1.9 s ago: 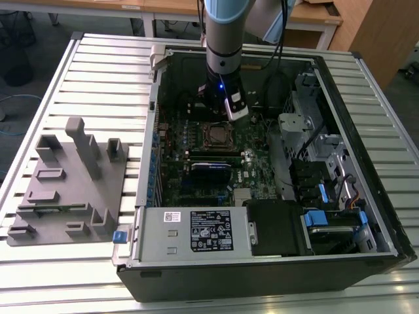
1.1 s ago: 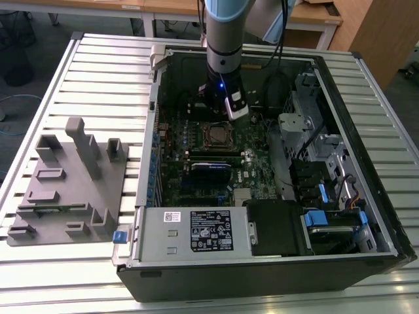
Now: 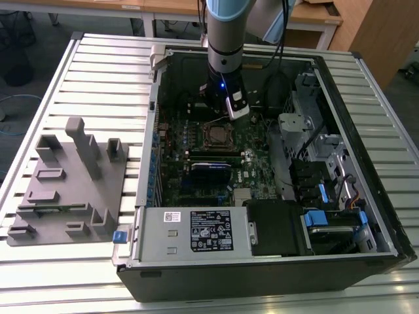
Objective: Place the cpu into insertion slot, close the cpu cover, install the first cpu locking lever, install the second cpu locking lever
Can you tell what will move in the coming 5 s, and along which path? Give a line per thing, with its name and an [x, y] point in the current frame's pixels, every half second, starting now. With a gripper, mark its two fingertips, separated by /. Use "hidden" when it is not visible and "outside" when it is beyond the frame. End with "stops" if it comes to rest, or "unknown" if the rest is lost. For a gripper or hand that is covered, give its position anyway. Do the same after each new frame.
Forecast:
metal CPU locking lever: [217, 120] [216, 119] [216, 118] [215, 117] [214, 116] [214, 115] [213, 114] [213, 113] [212, 113] [215, 116] [215, 116]
black robot gripper: [221, 121]/[223, 121] [221, 119]/[224, 119] [221, 117]/[224, 117] [222, 114]/[224, 114] [222, 110]/[224, 110] [222, 107]/[224, 107] [222, 104]/[225, 104] [222, 102]/[225, 102] stops

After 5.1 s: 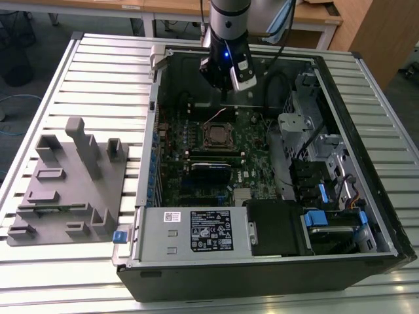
black robot gripper: [222, 100]/[225, 100] [222, 104]/[225, 104] [223, 109]/[225, 109] [219, 110]/[222, 110] [217, 113]/[220, 113] [216, 116]/[219, 116] [217, 116]/[219, 116] stops

